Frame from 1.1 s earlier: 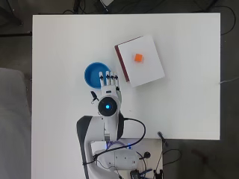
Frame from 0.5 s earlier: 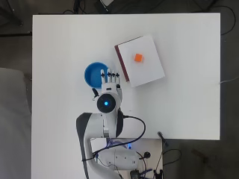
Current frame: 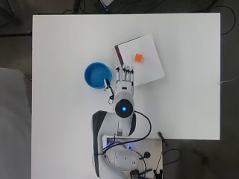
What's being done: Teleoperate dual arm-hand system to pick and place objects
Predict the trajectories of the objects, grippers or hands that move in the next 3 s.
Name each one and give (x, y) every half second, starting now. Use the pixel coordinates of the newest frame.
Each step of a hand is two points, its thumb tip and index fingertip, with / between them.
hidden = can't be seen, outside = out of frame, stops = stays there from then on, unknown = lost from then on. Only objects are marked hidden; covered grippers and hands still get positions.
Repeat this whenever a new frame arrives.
white five-fingered robot hand: (106, 79)/(117, 65) (125, 52)/(136, 40) (132, 52)/(142, 43) (131, 61)/(139, 54) (122, 63)/(131, 56) (107, 67)/(116, 58) (92, 71)/(101, 60)

